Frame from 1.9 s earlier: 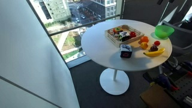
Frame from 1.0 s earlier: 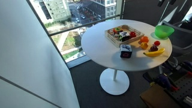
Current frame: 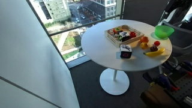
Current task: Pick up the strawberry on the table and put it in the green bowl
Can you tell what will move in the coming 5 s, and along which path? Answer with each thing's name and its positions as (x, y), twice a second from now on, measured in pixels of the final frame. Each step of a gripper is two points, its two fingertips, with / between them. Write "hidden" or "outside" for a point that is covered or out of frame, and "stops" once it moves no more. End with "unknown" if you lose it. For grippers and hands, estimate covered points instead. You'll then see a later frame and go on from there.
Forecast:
gripper: (176, 17)/(165, 19) (173, 23)/(163, 25) (172, 25)/(162, 26) (171, 28)/(161, 29) (169, 35)/(160, 37) (169, 38)/(159, 40) (167, 39)/(157, 41) (164, 39)/(155, 41) (163, 40)/(154, 41) (162, 41)/(153, 43) (160, 42)/(153, 44)

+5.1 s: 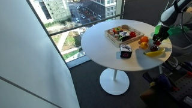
red strawberry: (157, 43) (157, 40) (161, 33) (167, 28) (169, 27) (168, 28) (166, 29) (162, 32) stops
gripper: (159, 43)/(154, 44) (159, 41)/(154, 42) (163, 34)/(158, 35) (169, 28)/(163, 28) (173, 27)/(167, 27) (171, 27)/(165, 27) (170, 29)/(163, 29) (171, 29)/(161, 29) (171, 28)/(160, 28) (174, 25)/(163, 26) (176, 23)/(166, 23)

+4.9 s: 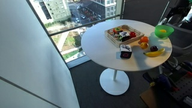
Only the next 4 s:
gripper: (177, 23)/(166, 24) (172, 21)/(162, 23) (168, 23)/(159, 25) (167, 24)/(158, 26) (166, 24)/(158, 27) (164, 21)/(156, 24) (165, 17)/(157, 20) (172, 13)/(162, 16) (177, 10)/(166, 13)

